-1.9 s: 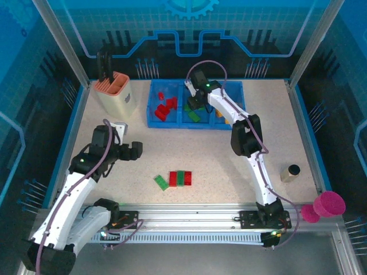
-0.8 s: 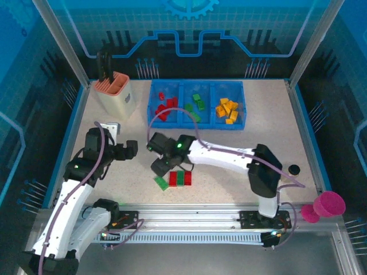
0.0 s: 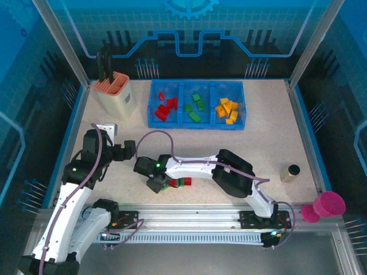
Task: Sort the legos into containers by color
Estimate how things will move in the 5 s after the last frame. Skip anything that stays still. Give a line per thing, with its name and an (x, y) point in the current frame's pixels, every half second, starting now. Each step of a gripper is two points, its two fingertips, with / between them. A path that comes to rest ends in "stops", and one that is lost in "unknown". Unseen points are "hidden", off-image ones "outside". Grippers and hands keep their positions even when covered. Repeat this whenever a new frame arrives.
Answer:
green lego brick: (162, 183) hidden (195, 114) (195, 110) (196, 109) (199, 109) (201, 109) stops
robot's left gripper: (108, 143)/(131, 143) (109, 144)/(131, 144) (120, 147)/(140, 145) (139, 160)/(157, 159) (146, 167)/(165, 166) (152, 174)/(171, 175) (158, 177)/(176, 180) (161, 177)/(177, 178) (163, 178)/(174, 179) (159, 177)/(177, 178) (155, 178)/(173, 178)
robot's right gripper: (157, 186)/(164, 178) (157, 175)/(162, 170) (189, 110)/(196, 106) (185, 102)/(190, 98) (192, 105)/(197, 102) (191, 109)/(198, 103) (188, 106)/(196, 100) (189, 100)/(199, 93) (190, 102)/(199, 95) (190, 104)/(200, 96) (191, 105)/(202, 97)

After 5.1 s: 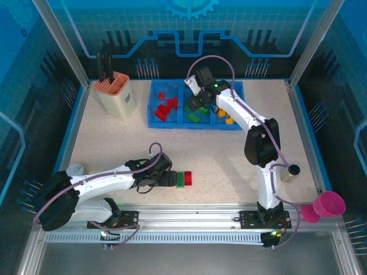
red lego brick: hidden (168, 178) (165, 155) (163, 131) (162, 114) (164, 110) stops
green lego brick: (180, 179) (180, 179) (180, 179) (180, 179) (180, 179) (180, 179) (180, 179) (180, 179) (181, 182) (180, 171) (189, 136)
robot's left gripper: (155, 178)/(173, 179) (157, 179)/(172, 179) (158, 179)/(164, 179) (153, 146)/(159, 146) (154, 110)/(160, 109) (159, 108)/(165, 108) (161, 110)/(166, 109) (160, 109)/(169, 109) (158, 104)/(169, 104) (146, 94)/(163, 94) (128, 111)/(150, 112)
robot's right gripper: (192, 105)/(202, 96) (194, 108)/(206, 99) (197, 110)/(209, 101) (201, 138)/(215, 131) (195, 167)/(210, 167) (179, 166)/(195, 163) (171, 172)/(186, 166) (176, 177)/(187, 171) (176, 179)/(183, 176) (174, 167)/(180, 163) (189, 128)/(194, 125)

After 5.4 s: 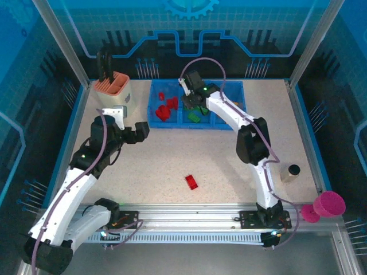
green lego brick: (196, 107) (199, 105) (202, 104) stops
robot's left gripper: (124, 124)/(145, 124) (141, 145)/(161, 148) (159, 165)/(179, 168) (170, 180)/(192, 178) (174, 186)/(195, 181) (182, 186)/(199, 181) (186, 187)/(196, 183) (185, 185)/(192, 183) (165, 130)/(171, 127) (166, 97)/(171, 95) (167, 95)/(172, 93)
robot's right gripper: (187, 102)/(192, 99) (193, 99)/(198, 97) (192, 101)/(199, 97) (192, 93)/(201, 88) (206, 107)/(221, 101) (218, 137)/(237, 131) (220, 143)/(239, 137) (222, 143)/(242, 138) (222, 145)/(241, 139) (223, 145)/(241, 139) (226, 142)/(245, 138)

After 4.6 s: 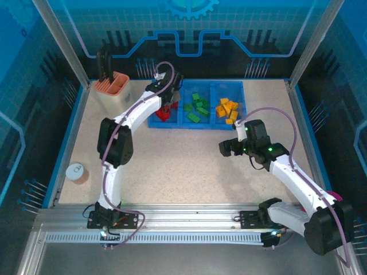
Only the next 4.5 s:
robot's left gripper: (166, 97)/(171, 95) (167, 95)/(172, 93) (168, 98)/(174, 96) (161, 87)/(172, 83) (145, 92)/(162, 89) (111, 137)/(133, 133) (114, 136)/(134, 134) (117, 126)/(136, 125) stops
robot's right gripper: (223, 145)/(241, 139) (226, 142)/(245, 138) (227, 141)/(245, 138) (228, 141)/(247, 138) (232, 138)/(252, 135) (239, 141)/(261, 137) (237, 140)/(258, 136) (237, 137)/(257, 132) (232, 136)/(250, 130) (232, 130)/(250, 125)

